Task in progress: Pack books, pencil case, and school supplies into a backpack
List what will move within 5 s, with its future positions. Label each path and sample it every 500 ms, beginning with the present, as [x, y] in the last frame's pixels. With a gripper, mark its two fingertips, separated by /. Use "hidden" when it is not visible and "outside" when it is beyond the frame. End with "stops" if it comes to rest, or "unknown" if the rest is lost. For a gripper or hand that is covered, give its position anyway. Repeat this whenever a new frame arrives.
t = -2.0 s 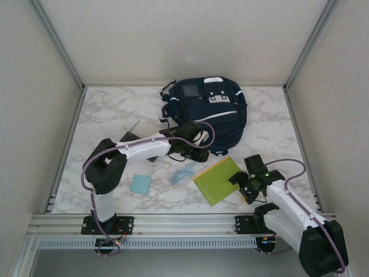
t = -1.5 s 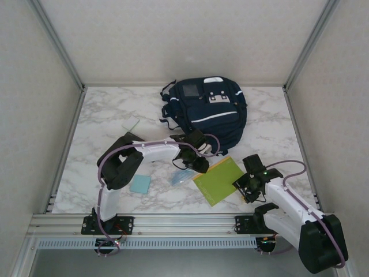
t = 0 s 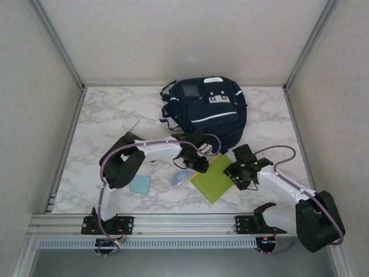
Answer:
green notebook: [216, 178] [216, 178] [215, 178] [215, 178] [215, 178] [215, 178] [215, 178] [222, 171] [207, 136] [204, 122] [204, 117]
left gripper: [206, 169]/[204, 172] [207, 169]/[205, 172] [207, 169]/[205, 172] [207, 169]/[205, 172] [207, 167]/[204, 170] [206, 165]/[204, 169] [206, 163]/[204, 167] [201, 138]/[200, 142] [190, 123]/[188, 132] [183, 111]/[184, 119] [186, 108]/[188, 111]
right gripper: [225, 171]/[238, 187] [223, 172]/[238, 187] [222, 169]/[234, 183] [220, 164]/[232, 178] [219, 160]/[231, 175] [218, 157]/[230, 172] [217, 155]/[228, 170] [222, 153]/[228, 160] [213, 125]/[216, 128] [212, 113]/[214, 115] [212, 108]/[214, 110]

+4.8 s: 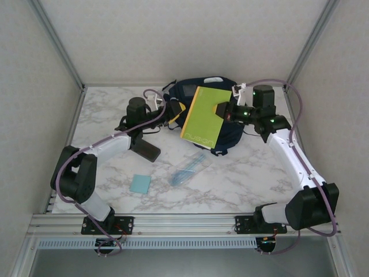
green notebook: [206, 118] [201, 115] [190, 110] [184, 97] [189, 99] [243, 96] [274, 110] [276, 117] [265, 124] [231, 120] hidden
left gripper: [180, 104]/[184, 109] [195, 113]/[194, 114] [184, 110]/[184, 112] [180, 99]/[181, 102] [185, 96]/[186, 99] [209, 101]/[209, 107] [218, 122]/[214, 127] [214, 126]/[211, 129] [209, 106]/[207, 109] [210, 97]/[209, 100] [214, 97]/[213, 100]
right gripper: [214, 109]/[216, 111] [210, 107]/[212, 109] [209, 110]/[222, 122] [189, 120]/[198, 135] [194, 115]/[198, 122] [240, 112]/[242, 116] [262, 129]/[264, 131] [263, 135]/[266, 137] [258, 139]/[260, 142] [231, 129]/[233, 131] [216, 120]/[218, 124]

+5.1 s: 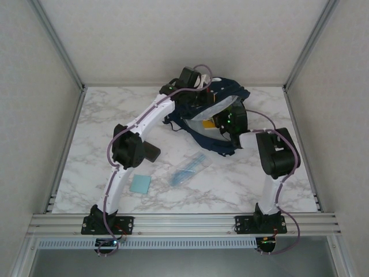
left gripper: [214, 97]/[213, 100] [214, 97]/[213, 102] [207, 97]/[205, 105] [177, 102]/[175, 109] [176, 111]/[174, 116] [179, 114]/[177, 118] [183, 115]/[180, 119] [185, 116]/[182, 120] [185, 116]/[182, 120] [184, 116]/[182, 120] [184, 111]/[182, 116]
right gripper: [213, 118]/[216, 122] [226, 121]/[228, 127] [234, 126]/[239, 134] [228, 138]/[238, 148] [228, 135]/[237, 145] [220, 132]/[226, 141] [211, 128]/[212, 137] [192, 134]/[194, 143] [191, 135]/[194, 142] [192, 137]/[195, 142] [199, 141]/[200, 145]

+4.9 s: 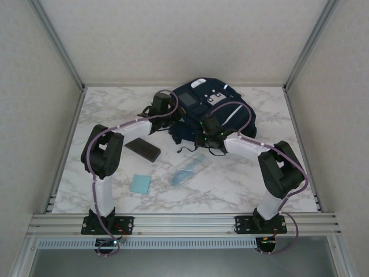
navy backpack: [212, 114] [212, 113] [211, 113] [209, 113] [206, 112] [203, 111] stops
left gripper: [184, 112]/[182, 117] [184, 109]/[182, 113] [190, 115]/[183, 125] [195, 126]/[187, 136] [188, 126]/[183, 132] [176, 118]/[173, 122] [175, 119]/[165, 128] [186, 124]/[172, 138] [191, 128]/[180, 141] [190, 131]/[183, 139] [188, 133]/[185, 137]
right gripper: [196, 140]/[198, 145] [209, 144]/[211, 148] [207, 140]/[209, 147] [204, 141]/[206, 149] [208, 147]/[210, 154] [214, 152]/[216, 158] [209, 143]/[212, 150] [203, 138]/[205, 143] [202, 138]/[204, 142] [204, 139]/[206, 143] [204, 140]/[207, 144]

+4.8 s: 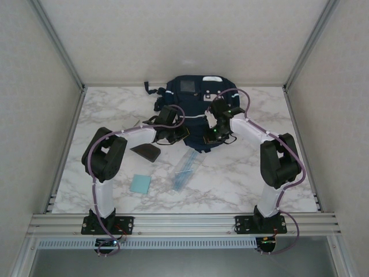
left gripper: [189, 133]/[186, 137] [186, 133]/[183, 137] [184, 133]/[181, 136] [183, 133]/[180, 136] [171, 130]/[168, 133] [168, 129]/[165, 133] [168, 129]/[165, 133] [168, 129]/[165, 133] [168, 129]/[165, 133] [168, 129]/[166, 133] [169, 125]/[159, 133]
right gripper: [205, 139]/[207, 143] [202, 142]/[206, 146] [201, 144]/[206, 148] [202, 145]/[205, 148] [214, 150]/[219, 154] [202, 145]/[206, 149] [187, 138]/[190, 143] [187, 140]/[189, 144] [189, 142]/[191, 145] [194, 143]/[197, 147] [204, 144]/[206, 147]

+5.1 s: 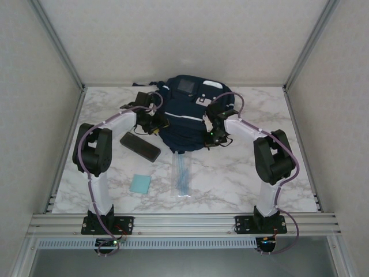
navy backpack: [193, 111] [193, 112] [192, 112] [192, 112] [192, 112] [192, 111] [192, 111] [193, 111] [193, 111] [194, 111] [202, 113]
left gripper: [169, 124]/[157, 133] [180, 130]/[168, 143] [185, 138]/[177, 148] [182, 142]/[179, 146] [182, 142]/[179, 145] [183, 141]/[181, 145] [188, 136]/[178, 146] [185, 123]/[173, 134] [179, 120]/[170, 128] [174, 119]/[170, 124] [179, 104]/[174, 109]
right gripper: [206, 144]/[208, 147] [198, 143]/[200, 147] [200, 144]/[202, 147] [217, 136]/[220, 139] [225, 125]/[228, 128] [226, 118]/[229, 121] [232, 113]/[233, 118] [228, 103]/[231, 110] [225, 106]/[228, 111] [222, 111]/[225, 115] [223, 127]/[227, 131]

